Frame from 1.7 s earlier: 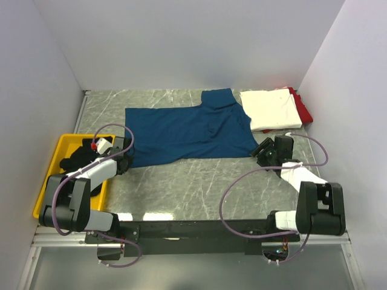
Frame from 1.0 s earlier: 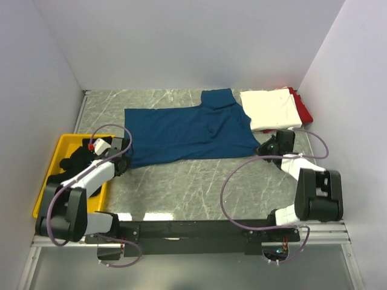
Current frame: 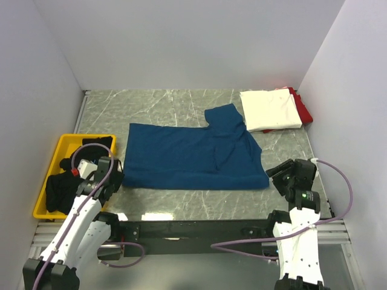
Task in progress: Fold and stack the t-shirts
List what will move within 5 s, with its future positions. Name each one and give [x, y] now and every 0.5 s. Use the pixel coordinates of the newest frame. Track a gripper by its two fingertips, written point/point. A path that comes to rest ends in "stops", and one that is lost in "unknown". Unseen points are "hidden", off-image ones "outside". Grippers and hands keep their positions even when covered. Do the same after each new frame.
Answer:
robot's left gripper: [117, 182]/[120, 175] [114, 157]/[122, 144] [128, 131]/[137, 122] [130, 126]/[138, 118] [129, 127]/[137, 119] [128, 126]/[136, 118] [128, 127]/[135, 119] [129, 125]/[135, 119] [131, 126]/[135, 121] [132, 127]/[135, 123] [133, 127]/[134, 125]
robot's right gripper: [267, 172]/[274, 182] [261, 147]/[269, 157] [257, 116]/[262, 123] [250, 115]/[256, 122] [249, 121]/[254, 128] [255, 113]/[260, 120] [259, 108]/[263, 115] [252, 105]/[257, 112] [236, 97]/[242, 102] [237, 111]/[244, 116] [233, 112]/[239, 115]

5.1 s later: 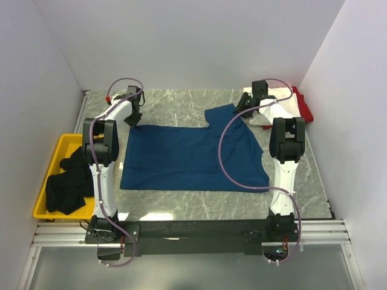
blue t-shirt: [197, 156] [197, 156] [197, 155] [196, 155] [195, 157] [194, 162] [194, 163] stops
robot's left gripper: [133, 126]/[134, 126] [134, 126]/[134, 126] [132, 123]/[132, 123] [130, 122]/[130, 122] [127, 125]/[127, 125] [127, 135]/[127, 135] [125, 136]/[125, 136] [124, 142]/[124, 142] [125, 161]/[129, 155] [121, 154]/[129, 143] [123, 154]/[131, 143]
robot's right gripper: [233, 113]/[237, 115] [237, 113]/[237, 113] [242, 107]/[242, 107] [246, 113]/[246, 113] [249, 122]/[249, 122] [252, 134]/[252, 134] [253, 139]/[253, 139] [252, 148]/[252, 148] [247, 163]/[252, 168] [245, 139]/[252, 144] [238, 131]/[246, 134]

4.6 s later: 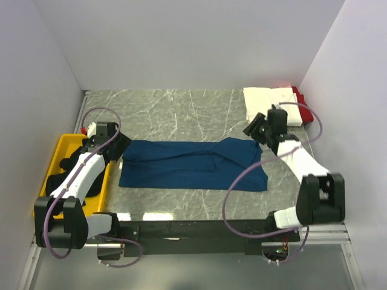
robot's left gripper: [121, 153]/[129, 142] [124, 154]/[131, 143] [124, 154]/[132, 143] [125, 156]/[132, 146] [125, 156]/[132, 146] [127, 159]/[134, 149] [127, 162]/[134, 153] [126, 154]/[126, 154] [121, 154]/[128, 144] [152, 138]/[163, 132] [194, 145]/[206, 144]
robot's right gripper: [244, 131]/[252, 135] [236, 134]/[244, 137] [236, 139]/[238, 140] [235, 138]/[235, 138] [232, 146]/[232, 146] [234, 165]/[234, 165] [232, 171]/[232, 171] [224, 173]/[226, 173] [227, 163]/[234, 165] [234, 162]/[243, 166] [239, 171]/[239, 171]

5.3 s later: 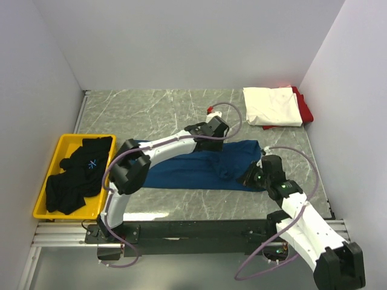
robot's left gripper: [209, 146]/[218, 147] [217, 157]/[218, 158] [210, 163]/[210, 163] [206, 166]/[206, 166] [206, 167]/[206, 167] [206, 165]/[206, 165] [206, 161]/[206, 161] [215, 150]/[215, 150] [221, 156]/[223, 157] [220, 167]/[221, 167] [216, 166]/[216, 166]
robot's right gripper: [237, 180]/[238, 180] [240, 165]/[244, 167] [238, 159]/[241, 160] [234, 160]/[240, 163] [236, 166]/[237, 166] [236, 162]/[244, 165] [234, 163]/[240, 165] [237, 172]/[237, 172] [237, 176]/[237, 176] [237, 177]/[237, 177] [238, 177]/[241, 179]

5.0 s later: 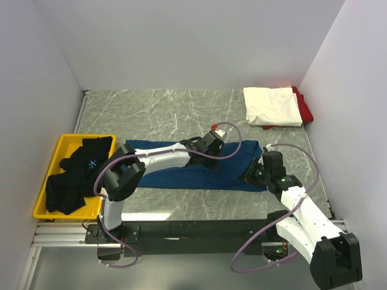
robot's left gripper: [215, 166]/[216, 167] [209, 169]/[210, 169] [200, 162]/[200, 162] [186, 154]/[186, 154] [168, 158]/[169, 158] [172, 140]/[172, 140] [172, 144]/[172, 144] [173, 146]/[173, 146] [172, 146]/[173, 146] [172, 145]/[172, 145] [173, 142]/[173, 142]
robot's right gripper: [238, 177]/[242, 179] [237, 166]/[241, 168] [235, 185]/[238, 188] [237, 158]/[241, 160] [235, 137]/[239, 139] [256, 147]/[260, 149] [252, 147]/[255, 150] [249, 152]/[252, 154] [252, 151]/[252, 151] [253, 160]/[253, 160] [251, 154]/[254, 157]

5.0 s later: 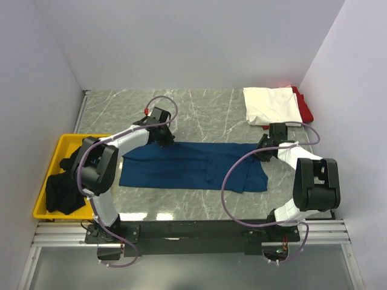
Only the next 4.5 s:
blue t-shirt: [193, 166] [193, 166] [193, 166] [192, 162] [191, 170] [190, 176] [192, 174] [192, 173] [192, 172] [182, 156]
robot's left gripper: [173, 142]/[173, 142] [171, 148]/[172, 148] [164, 164]/[164, 164] [162, 170]/[162, 170] [180, 191]/[180, 191] [199, 193]/[201, 192] [189, 130]/[199, 128] [196, 123]/[206, 125] [203, 124]/[206, 125] [180, 110]/[180, 110]
robot's right gripper: [251, 154]/[254, 157] [248, 149]/[253, 152] [235, 158]/[240, 160] [226, 149]/[230, 150] [216, 133]/[221, 134] [207, 130]/[214, 130] [229, 114]/[237, 117] [234, 140]/[241, 145] [233, 138]/[239, 143] [228, 118]/[238, 125]

